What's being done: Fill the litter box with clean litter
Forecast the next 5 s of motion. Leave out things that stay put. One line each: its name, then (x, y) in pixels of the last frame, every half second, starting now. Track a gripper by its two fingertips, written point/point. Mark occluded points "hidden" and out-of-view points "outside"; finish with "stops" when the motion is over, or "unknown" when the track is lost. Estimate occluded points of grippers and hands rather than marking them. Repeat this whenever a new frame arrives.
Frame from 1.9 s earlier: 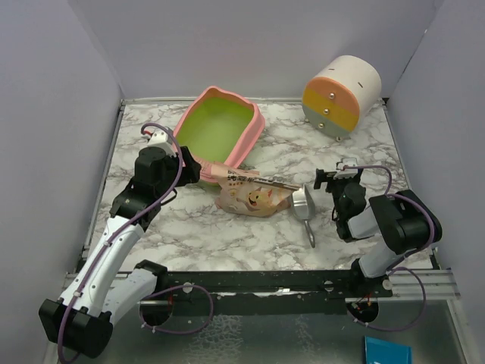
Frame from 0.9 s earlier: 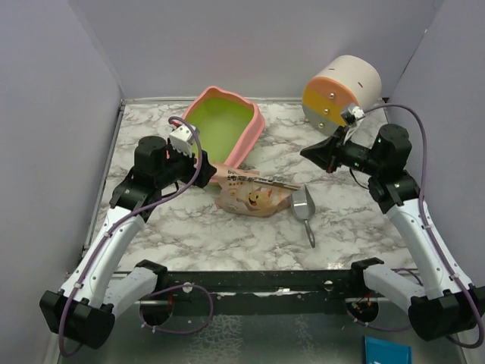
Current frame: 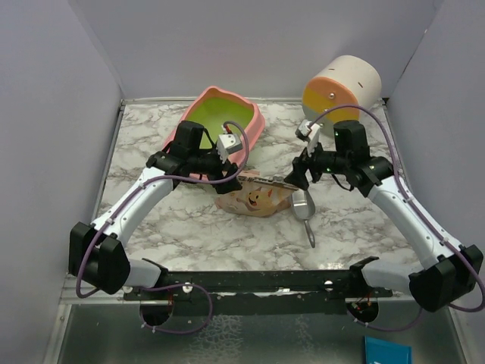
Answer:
long thin bag clip: (275, 183) (274, 184) (274, 184) (276, 184) (305, 171) (333, 184) (341, 193) stops
robot's left gripper: (235, 170)/(242, 187) (244, 177)/(245, 180) (245, 178)/(245, 179) (245, 179)/(245, 179) (245, 178)/(245, 178) (243, 175)/(244, 176) (216, 152)/(235, 162) (214, 162)/(225, 159) (231, 163)/(236, 161) (234, 167)/(236, 169) (229, 165)/(229, 165)
robot's right gripper: (284, 179)/(294, 163) (276, 185)/(286, 169) (274, 190)/(282, 176) (279, 183)/(280, 182) (304, 167)/(306, 167) (343, 187)/(345, 188) (337, 185)/(354, 192) (337, 163)/(358, 169) (330, 166)/(351, 169) (315, 165)/(331, 164) (301, 176)/(314, 174)

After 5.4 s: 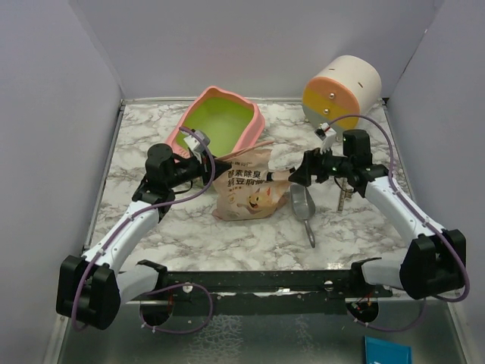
robot's left gripper: (230, 163)/(231, 163) (232, 159)/(232, 160) (236, 150)/(236, 150) (237, 133)/(244, 145) (252, 121)/(254, 140) (247, 157)/(248, 176) (241, 143)/(245, 170) (248, 159)/(248, 159) stops
robot's right gripper: (290, 178)/(303, 171) (285, 172)/(287, 170) (293, 174)/(294, 173) (295, 186)/(296, 186) (298, 185)/(306, 180) (301, 182)/(309, 178) (301, 182)/(309, 178) (299, 181)/(306, 178) (286, 164)/(292, 161) (272, 174)/(277, 170) (270, 175)/(275, 170)

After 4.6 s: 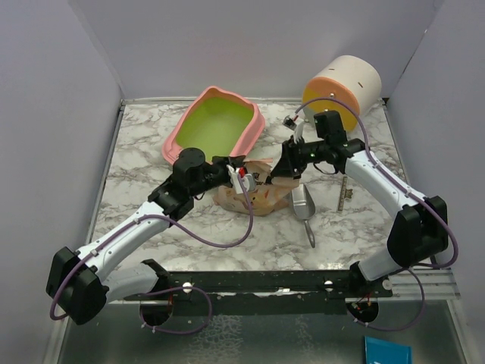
metal scoop: (304, 211) (304, 211) (304, 211) (304, 211) (304, 211) (304, 211) (303, 210) (311, 190) (312, 158) (307, 159) (304, 163)
robot's left gripper: (247, 157)/(247, 158) (246, 158)/(246, 159) (245, 161)/(245, 162) (245, 161)/(245, 162) (236, 140)/(243, 150) (219, 151)/(221, 153) (224, 167)/(227, 170) (227, 155)/(232, 160) (257, 128)/(270, 144) (266, 127)/(276, 141) (270, 134)/(280, 145)
robot's right gripper: (271, 174)/(276, 169) (270, 176)/(276, 171) (274, 163)/(275, 162) (273, 157)/(277, 156) (301, 140)/(318, 138) (310, 197)/(326, 201) (310, 208)/(321, 210) (320, 199)/(322, 200) (338, 140)/(340, 140) (320, 156)/(321, 155) (317, 158)/(318, 157)

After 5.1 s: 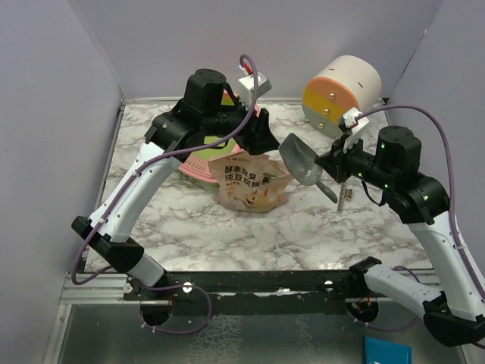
metal scoop: (304, 164) (302, 166) (300, 168) (300, 168) (301, 167) (298, 170) (261, 142) (248, 133) (251, 132) (253, 136) (254, 141)
robot's left gripper: (270, 134)/(280, 145) (268, 136)/(278, 147) (270, 136)/(279, 144) (281, 145)/(286, 150) (285, 153)/(286, 154) (276, 159)/(276, 160) (235, 145)/(235, 145) (222, 143)/(222, 143) (228, 142)/(228, 142) (231, 145)/(231, 145) (230, 152)/(230, 152)
robot's right gripper: (316, 159)/(317, 158) (315, 161)/(316, 160) (314, 165)/(315, 164) (310, 164)/(312, 163) (313, 162)/(314, 161) (307, 156)/(317, 150) (293, 126)/(306, 123) (285, 124)/(297, 121) (280, 127)/(289, 123) (281, 124)/(289, 121) (285, 128)/(290, 123)

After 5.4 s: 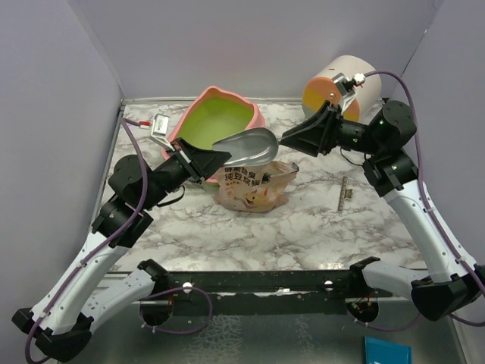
metal scoop: (255, 146) (258, 147) (262, 148) (284, 141) (301, 146) (302, 157) (296, 162) (293, 173) (286, 167) (282, 168) (277, 174)
robot's left gripper: (230, 153)/(230, 153) (233, 153)/(233, 153) (231, 154)/(235, 154) (217, 142)/(234, 151) (228, 146)/(240, 160) (239, 158)/(240, 158) (240, 160)/(240, 160) (244, 166)/(244, 166) (240, 161)/(247, 176) (241, 165)/(241, 166) (238, 173)/(238, 173)
robot's right gripper: (282, 139)/(283, 134) (285, 144)/(286, 140) (287, 146)/(288, 143) (311, 127)/(315, 125) (316, 145)/(322, 144) (312, 152)/(318, 150) (307, 157)/(313, 155) (304, 167)/(310, 165) (292, 146)/(297, 144) (287, 164)/(292, 162) (283, 170)/(289, 168)

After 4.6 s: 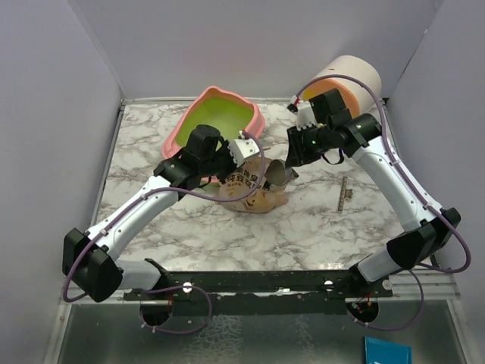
metal scoop: (282, 169) (277, 175) (272, 176) (276, 173) (273, 175) (270, 179) (269, 181) (266, 183) (270, 178) (280, 171) (289, 171)
robot's left gripper: (241, 166)/(241, 166) (239, 173)/(239, 173) (241, 175)/(242, 175) (245, 174)/(245, 174) (245, 173)/(245, 174) (246, 172)/(247, 173) (246, 172)/(247, 174) (247, 175)/(247, 176) (245, 177)/(245, 178) stops
robot's right gripper: (286, 165)/(292, 162) (282, 171)/(287, 169) (276, 173)/(282, 171) (280, 166)/(286, 163) (273, 174)/(279, 172) (267, 178)/(272, 176) (267, 178)/(271, 176) (267, 177)/(271, 177) (274, 169)/(277, 170) (288, 162)/(290, 164) (299, 164)/(300, 166)

